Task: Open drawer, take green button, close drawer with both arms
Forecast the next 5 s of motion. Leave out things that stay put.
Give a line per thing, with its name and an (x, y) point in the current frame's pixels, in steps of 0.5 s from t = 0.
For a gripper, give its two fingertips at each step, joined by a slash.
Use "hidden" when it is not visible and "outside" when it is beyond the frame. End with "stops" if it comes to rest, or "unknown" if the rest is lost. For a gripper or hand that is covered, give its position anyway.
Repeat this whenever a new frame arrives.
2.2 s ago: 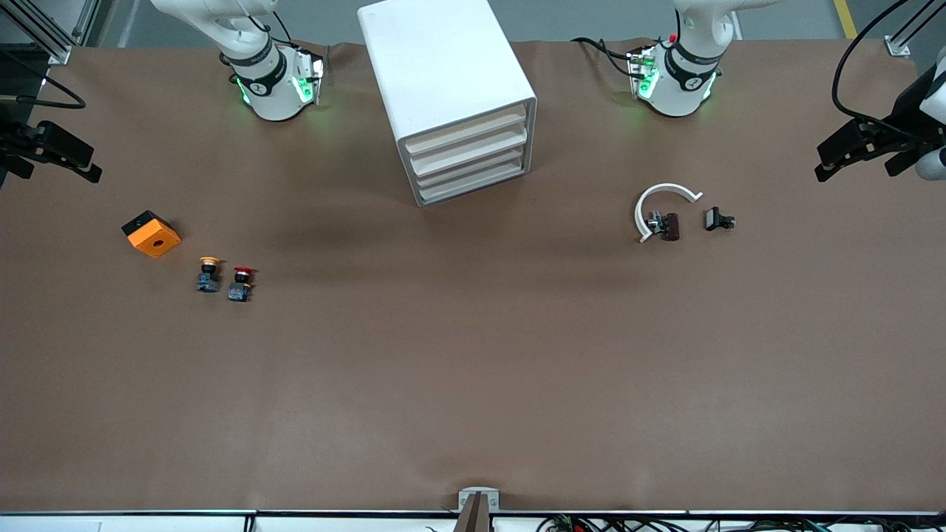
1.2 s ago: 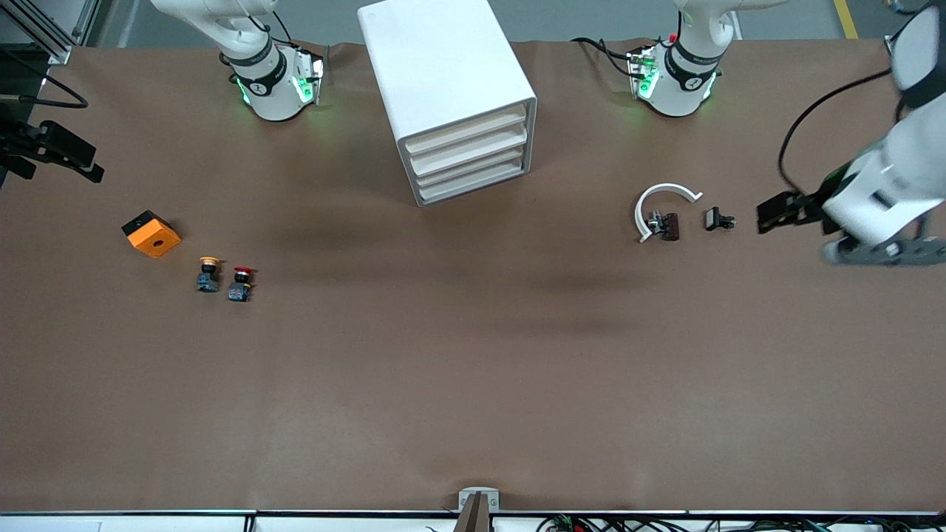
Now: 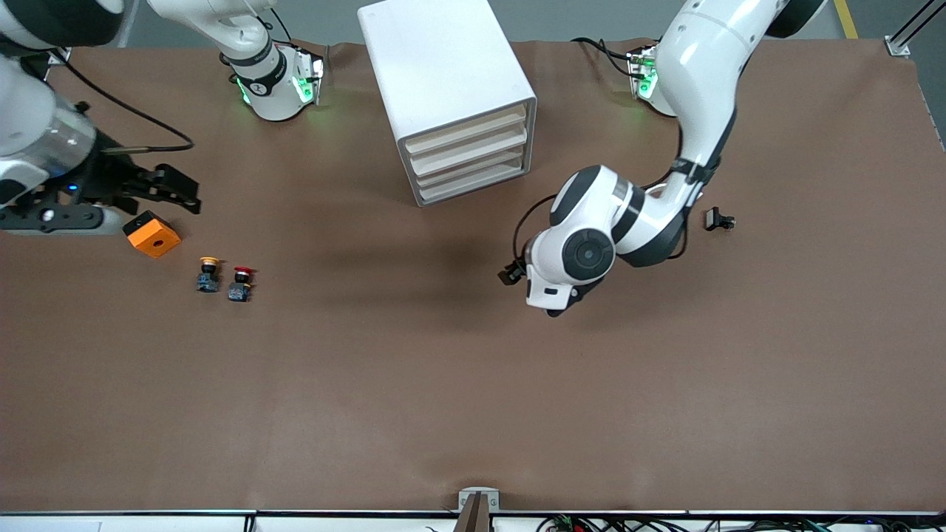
robot's left gripper: (510, 269)/(543, 243) (485, 253)/(501, 217) (478, 239)/(482, 203) (478, 209)/(481, 180) (474, 204)/(476, 180) (475, 190)/(477, 167) (469, 190)/(470, 168) (468, 188)/(467, 168) (469, 183)/(469, 164) (467, 177)/(468, 158) (464, 166)/(464, 158)
robot's right gripper: (137, 209)/(195, 209) (197, 201)/(252, 210) (224, 196)/(275, 212) stops

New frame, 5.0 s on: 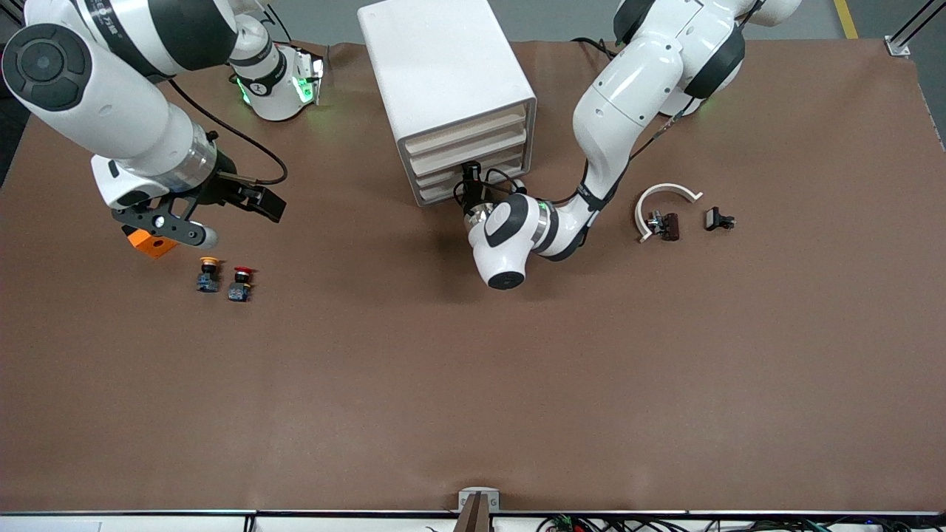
white drawer: (463, 154) (464, 160) (470, 175) (474, 182) stops
green button: hidden (461, 169) (467, 185) (471, 193) (471, 194) (471, 194) (471, 194) (471, 194) (469, 196) (465, 202) (461, 208)
robot's left gripper: (464, 166)/(464, 158) (468, 175)/(468, 170) (477, 202)/(476, 196) (481, 227)/(479, 209) (496, 273)/(489, 237) (567, 315)/(566, 268) (633, 311)/(655, 267) (710, 292)/(756, 257) (778, 257)/(835, 233) (795, 215)/(854, 198) (757, 205)/(817, 195)
robot's right gripper: (227, 201)/(277, 216) (242, 201)/(292, 217) (310, 203)/(354, 225) (369, 199)/(407, 226) (409, 195)/(444, 223) (433, 186)/(463, 214) (446, 183)/(475, 209) (451, 188)/(480, 213) (457, 185)/(483, 207) (460, 197)/(474, 208) (455, 194)/(469, 207)

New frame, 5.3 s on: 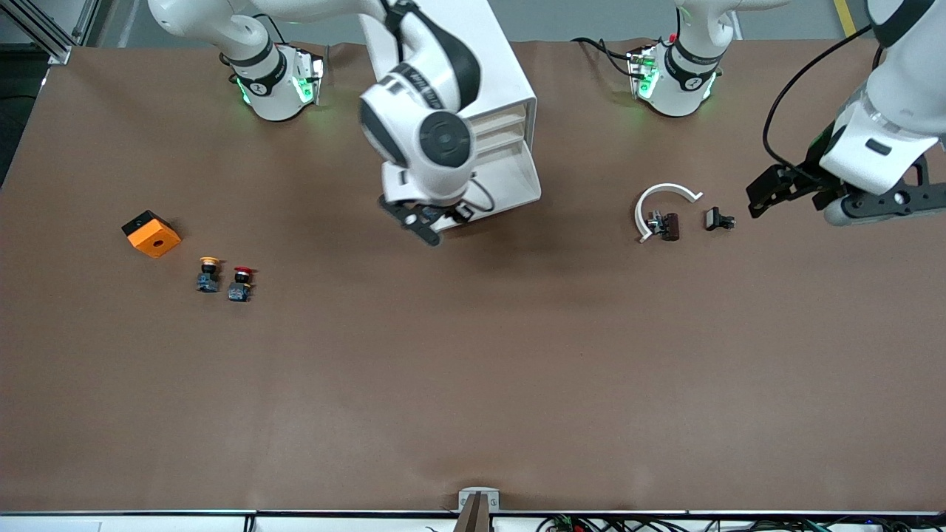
white drawer: (475, 183) (475, 183) (475, 183) (474, 183) (471, 175) (466, 162) (463, 155) stops
green button: (458, 211) (363, 231) (297, 244) (279, 268) (269, 283) (265, 294) stops
robot's left gripper: (753, 214)/(814, 206) (649, 266)/(702, 263) (541, 275)/(584, 266) (496, 247)/(534, 236) (472, 223)/(509, 213) (457, 199)/(493, 188) (452, 183)/(486, 171) (455, 198)/(489, 181) (517, 268)/(551, 245) (615, 311)/(657, 289) (703, 310)/(755, 294)
robot's right gripper: (429, 201)/(446, 213) (341, 229)/(363, 234) (283, 254)/(306, 253) (272, 273)/(293, 271) (255, 288)/(274, 286) (253, 297)/(272, 295) (261, 299)/(278, 297) (252, 299)/(285, 295) (228, 277)/(270, 274) (162, 222)/(212, 220) (73, 182)/(131, 179)

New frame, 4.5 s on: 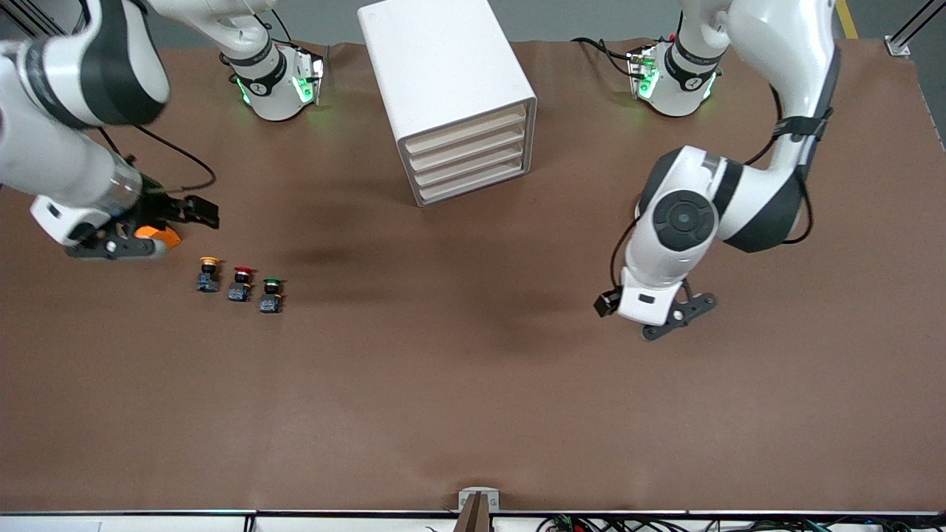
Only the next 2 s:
robot's left gripper: (613, 310)/(654, 288) (701, 311)/(753, 295) (769, 247)/(834, 236) (793, 206)/(860, 200) (811, 190)/(879, 183)
robot's right gripper: (165, 224)/(214, 223) (76, 182)/(134, 180) (45, 175)/(108, 172) stops

